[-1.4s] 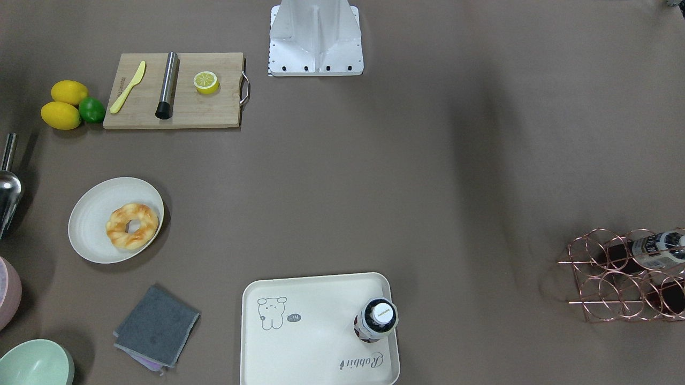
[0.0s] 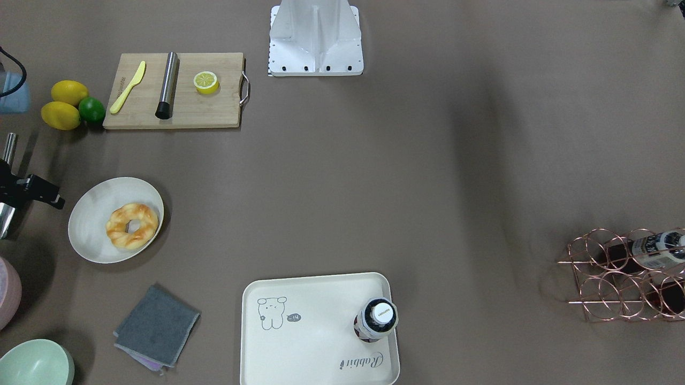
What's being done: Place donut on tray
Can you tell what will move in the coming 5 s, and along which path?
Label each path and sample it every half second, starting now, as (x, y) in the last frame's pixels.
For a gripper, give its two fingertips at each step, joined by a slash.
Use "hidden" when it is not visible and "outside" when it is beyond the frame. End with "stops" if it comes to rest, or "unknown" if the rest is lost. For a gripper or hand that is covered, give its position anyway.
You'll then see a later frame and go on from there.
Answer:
white plate: (116, 220) (116, 220) (116, 220) (127, 220) (141, 220) (154, 220) (185, 259) (215, 289) (242, 309) (270, 328) (287, 337)
golden donut: (132, 226) (132, 226) (132, 226) (144, 225) (158, 224) (172, 224) (204, 262) (234, 293) (260, 314) (287, 335) (303, 345)
gripper: (62, 204)/(64, 201) (75, 209)/(77, 205) (87, 213)/(90, 209) (96, 214)/(98, 211) (104, 215)/(106, 212) (112, 215)/(113, 214) (141, 251)/(141, 249) (170, 277)/(170, 277) (202, 291)/(202, 291) (234, 305)/(233, 306) (253, 310)/(252, 313)

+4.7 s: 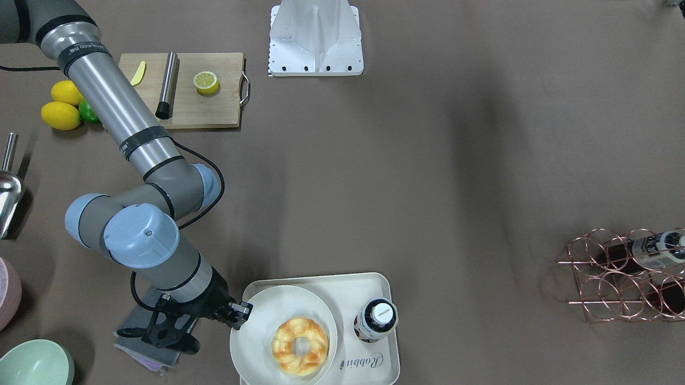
white plate: (284, 338) (291, 337) (298, 336) stops
golden donut: (300, 345) (307, 345) (314, 345) stops
gripper: (249, 311)/(248, 313) (256, 310)/(255, 312) (264, 308)/(261, 311) (228, 303)/(228, 304) (188, 297)/(189, 296) (147, 291)/(150, 288) (88, 243)/(91, 240) outside outside outside outside

